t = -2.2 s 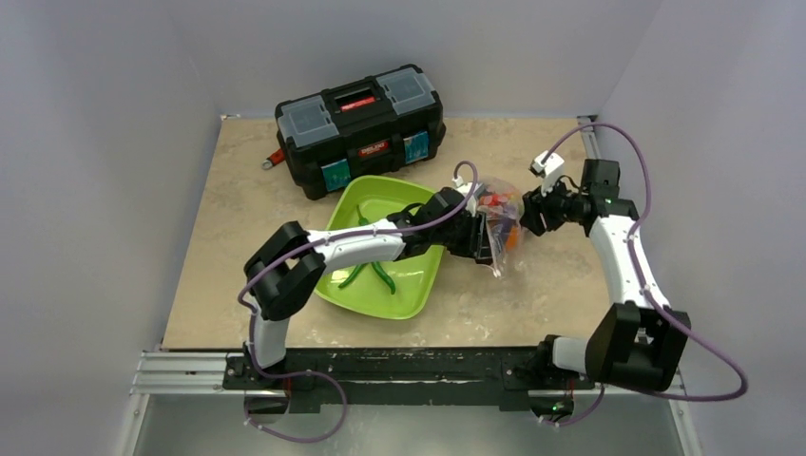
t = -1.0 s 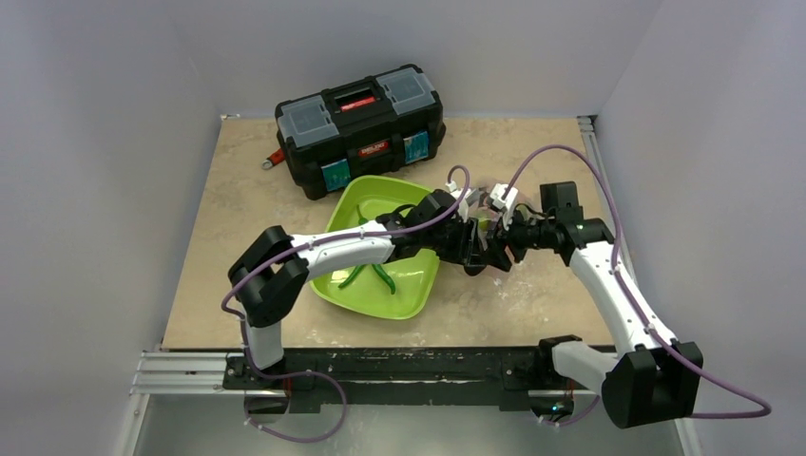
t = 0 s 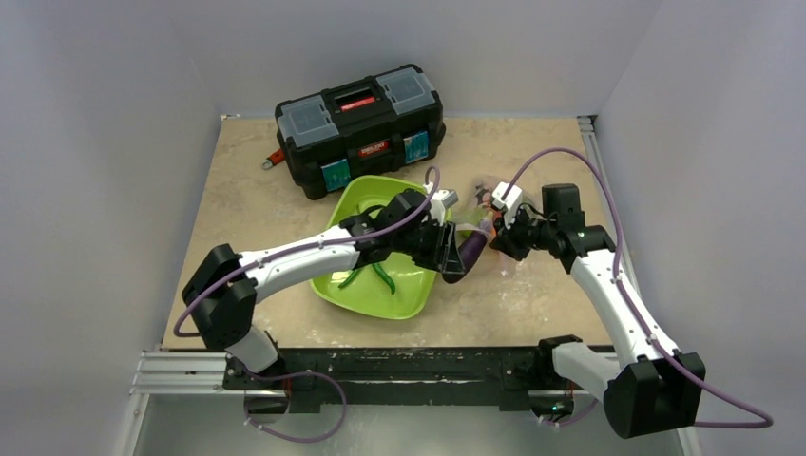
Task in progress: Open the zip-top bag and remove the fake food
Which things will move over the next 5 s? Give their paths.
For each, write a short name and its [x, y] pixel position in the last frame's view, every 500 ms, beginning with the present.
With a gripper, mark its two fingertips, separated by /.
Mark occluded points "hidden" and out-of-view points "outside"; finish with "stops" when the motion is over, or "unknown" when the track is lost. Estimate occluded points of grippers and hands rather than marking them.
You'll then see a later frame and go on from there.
purple eggplant: [466, 254] [443, 269] [411, 281] [384, 279] [379, 271] [376, 263] [373, 255] [376, 248] [380, 240] [390, 240] [415, 244]
robot's left gripper: [454, 267]/[463, 270] [420, 287]/[428, 293] [385, 300]/[392, 308] [358, 302]/[366, 310] [349, 292]/[359, 299] [350, 288]/[359, 294] [352, 282]/[361, 288] [357, 274]/[367, 279] [363, 265]/[374, 267] [373, 261]/[389, 262] [357, 255]/[389, 257]

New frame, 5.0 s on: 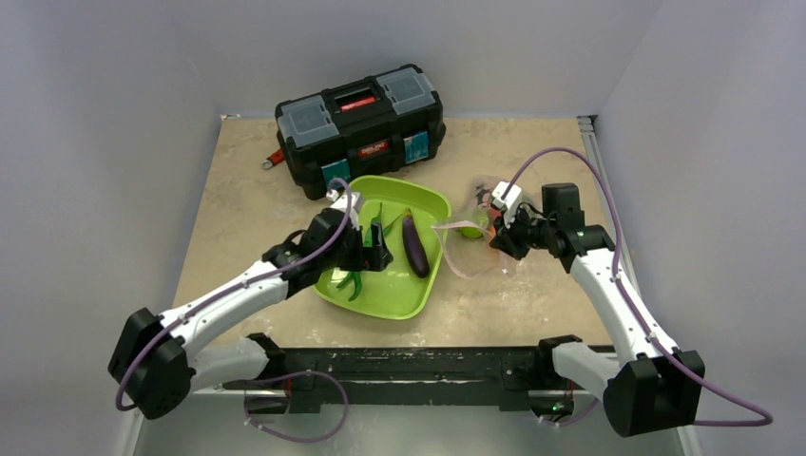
clear zip-top bag: [485, 228] [485, 228] [484, 229] [480, 230] [481, 233] [487, 234] [490, 234] [492, 234] [495, 234] [497, 236] [496, 241]
round orange fruit: [501, 233] [501, 233] [501, 233] hidden hidden hidden hidden [501, 247] [501, 248] stops
red fake fruit: [495, 214] [495, 214] [495, 214] hidden hidden hidden hidden [493, 218] [495, 219] [496, 222] [500, 231]
orange-green mango: hidden hidden hidden hidden [509, 208] [511, 209] hidden hidden [516, 215] [521, 224] [521, 229]
robot's left gripper: [359, 256]/[390, 257] [353, 258]/[383, 261] [386, 267]/[411, 280] [411, 271]/[433, 287] [425, 274]/[446, 288] [450, 257]/[467, 266] [456, 256]/[472, 263] [456, 253]/[472, 260] [461, 253]/[476, 260] stops
robot's right gripper: [491, 243]/[491, 243] [490, 244]/[490, 244] [486, 249]/[486, 249] [480, 253]/[480, 253] [470, 254]/[470, 254] [475, 248]/[475, 248] [477, 248]/[477, 248] [486, 247]/[494, 227] [501, 231]/[513, 209] [502, 210]/[516, 197] [488, 221]/[499, 209]

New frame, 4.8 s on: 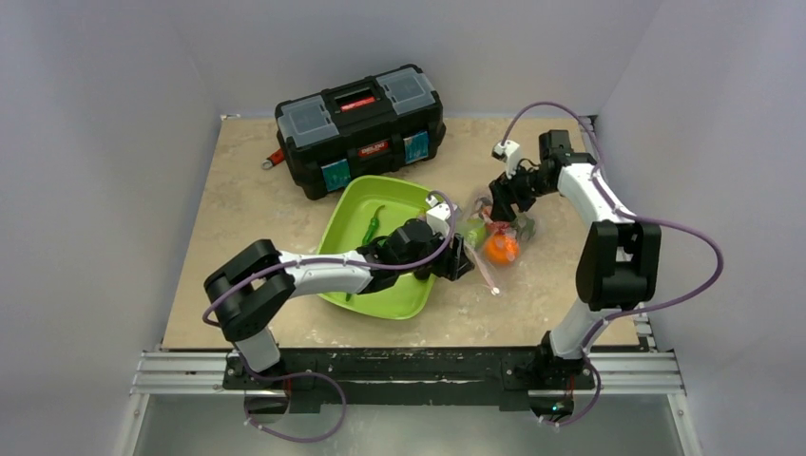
round orange fruit: [501, 249] [496, 263] [491, 274] [491, 276] [489, 281] [486, 281] [483, 278] [481, 275] [478, 273] [474, 271] [468, 270]
red fake fruit: [499, 227] [502, 241] [506, 254] [509, 260] hidden hidden hidden [506, 252] hidden hidden hidden
robot's left gripper: [459, 257]/[473, 265] [460, 259]/[473, 266] [465, 261]/[480, 269] [469, 264]/[483, 273] [471, 265]/[485, 274] [468, 275]/[484, 280] [468, 270]/[486, 272] [469, 272]/[487, 272] [471, 271]/[479, 271] [463, 266]/[472, 268] [454, 266]/[463, 268]
robot's right gripper: [491, 218]/[504, 204] [490, 221]/[492, 219] [489, 244]/[494, 238] [503, 256]/[506, 234] [503, 291]/[496, 262] [501, 287]/[496, 264] [500, 282]/[497, 265] [499, 279]/[498, 271] [497, 278]/[497, 271] [492, 276]/[492, 258] [494, 264]/[495, 258]

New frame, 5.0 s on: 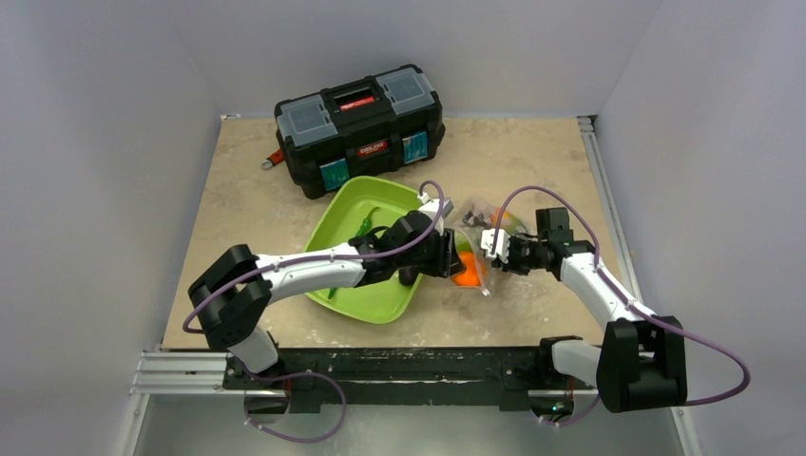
round orange fruit: [467, 270] [453, 271] [420, 268] [389, 269] [376, 272] [372, 275] [371, 276] [371, 276] [371, 276] [371, 280] [368, 282]
robot's left gripper: [453, 265]/[462, 267] [442, 266]/[451, 268] [404, 266]/[412, 269] [370, 266]/[380, 268] [360, 270]/[370, 271] [357, 273]/[367, 274] [356, 273]/[367, 274] [356, 273]/[366, 274] [357, 273]/[367, 274] [352, 275]/[376, 277] [374, 266]/[396, 272]

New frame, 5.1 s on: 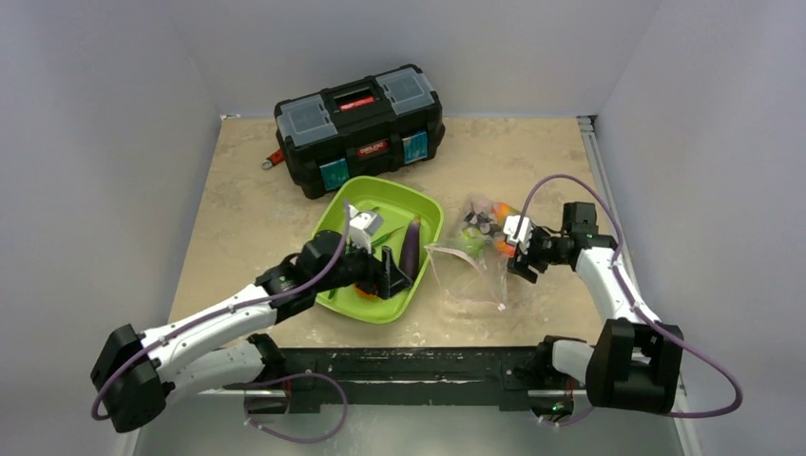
clear zip-top bag: [479, 252] [485, 251] [488, 252] [492, 263] [497, 278] stops
green apple: [470, 242] [470, 242] [469, 241] [473, 251] [479, 266] [474, 269] [468, 269] [467, 272] [466, 275] [463, 277] [458, 280]
red fake fruit: [506, 246] [510, 249] [507, 249] [512, 260] [519, 277] [513, 283] stops
dark grape bunch: [480, 222] [481, 223] [482, 224] hidden hidden hidden hidden hidden hidden hidden [486, 246]
orange-green mango: [508, 215] [508, 215] [512, 223] [523, 238] [536, 258] [534, 263] [531, 262] stops
robot's left gripper: [392, 272]/[412, 282] [459, 274]/[473, 287] [453, 262]/[468, 277] [454, 261]/[468, 278] [461, 266]/[472, 286] [461, 269]/[471, 294] [458, 261]/[471, 290] [460, 258]/[472, 283] [462, 258]/[474, 282] [462, 262]/[471, 279] [459, 266]/[469, 284]
robot's right gripper: [507, 268]/[514, 246] [520, 245]/[519, 212] [487, 245]/[477, 217] [482, 251]/[476, 237] [496, 273]/[493, 263] [488, 276]/[485, 263] [480, 278]/[476, 264] [478, 279]/[476, 272] [479, 274]/[478, 271] [480, 275]/[479, 272] [486, 270]/[485, 267]

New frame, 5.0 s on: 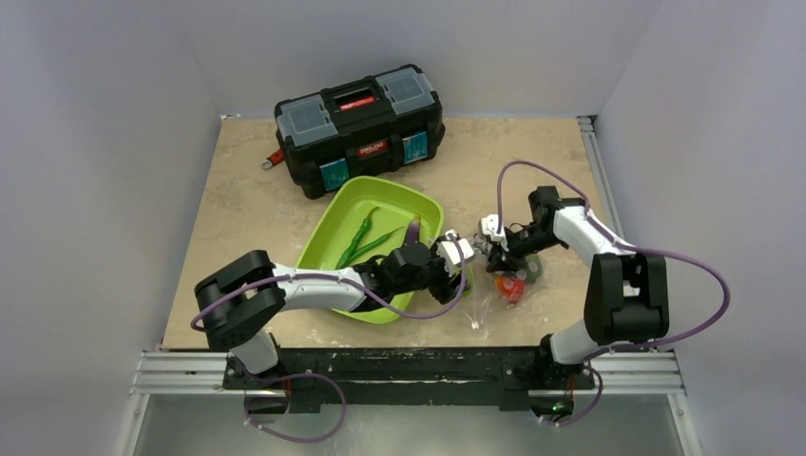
clear zip-top bag: [497, 278] [491, 278] [488, 277] [485, 276] [481, 276] [477, 276] stops
green apple: [458, 280] [452, 282] [447, 283] [441, 283] [435, 278] [424, 271] [400, 271] [379, 271] [372, 271] [367, 270] [360, 265]
orange-green mango: [528, 267] [521, 267] [517, 267] [512, 267] stops
robot's left gripper: [459, 266]/[469, 284] [453, 269]/[463, 287] [445, 271]/[456, 289] [439, 271]/[450, 289] [433, 271]/[444, 289] [421, 257]/[434, 273] [392, 257]/[405, 272] [369, 258]/[385, 272] [363, 258]/[380, 270] [357, 259]/[375, 268] [349, 254]/[367, 259]

